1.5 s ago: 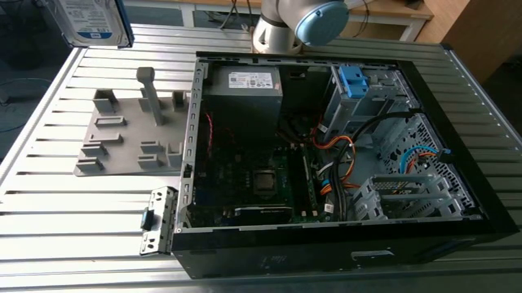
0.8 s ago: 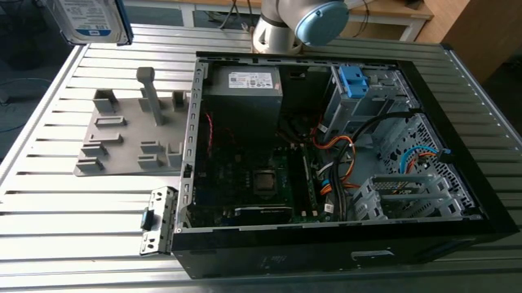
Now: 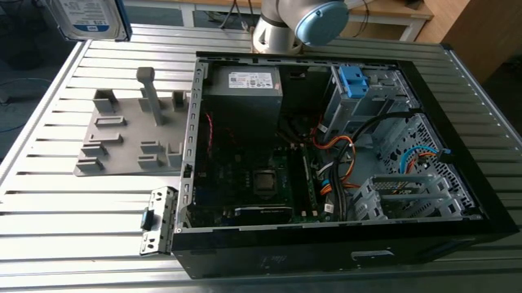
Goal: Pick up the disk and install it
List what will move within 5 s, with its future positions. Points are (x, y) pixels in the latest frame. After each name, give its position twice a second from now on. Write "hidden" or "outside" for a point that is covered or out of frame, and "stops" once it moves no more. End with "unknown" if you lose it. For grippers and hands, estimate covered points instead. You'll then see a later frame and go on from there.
hard disk in blue caddy: (87, 15) (86, 14) (85, 13) (84, 12) (83, 10) (82, 8) (81, 6) stops

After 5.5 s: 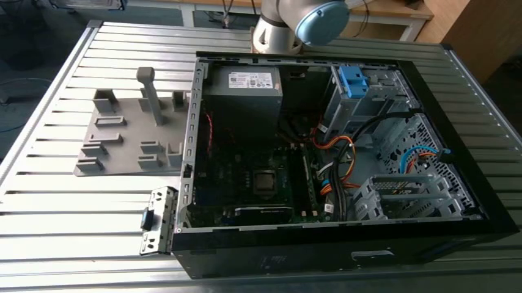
hard disk in blue caddy: (87, 4) (91, 4) (96, 4) (100, 4) (104, 4) (108, 5) (113, 5) (116, 5) (120, 5) (124, 5) (128, 5)

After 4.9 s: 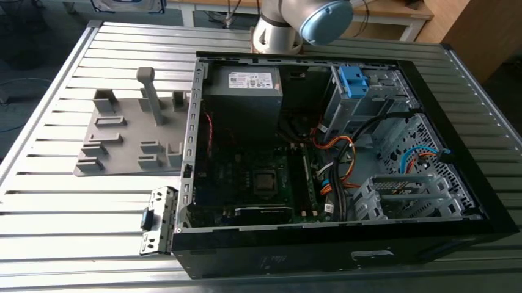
hard disk in blue caddy: (127, 5) (133, 5) (139, 6) (146, 6) (153, 6) (160, 7) (165, 7) (171, 8) (177, 8) (182, 8) (187, 8)

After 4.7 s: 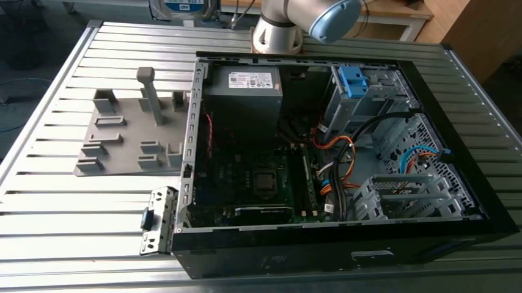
hard disk in blue caddy: (184, 8) (189, 9) (195, 9) (201, 10) (207, 10) (214, 10) (220, 11) (227, 11) (234, 11) (241, 11) (248, 12)

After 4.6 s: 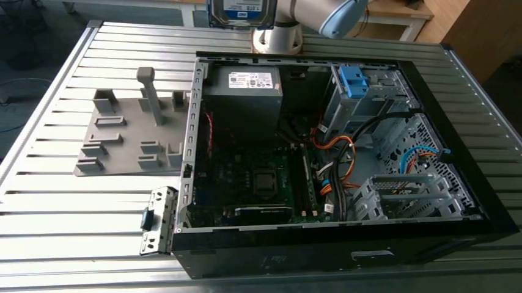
hard disk in blue caddy: (242, 11) (250, 12) (257, 12) (265, 12) (273, 12) (280, 12) (285, 13) (291, 13) (297, 13) (304, 13) (311, 14)

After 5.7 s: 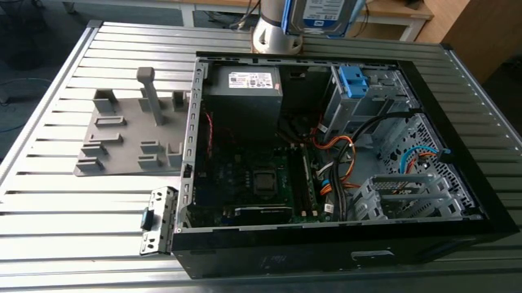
hard disk in blue caddy: (321, 15) (326, 15) (331, 15) (335, 16) (339, 17) (343, 18) (346, 19) (348, 20) (351, 22) (354, 23) (356, 24)

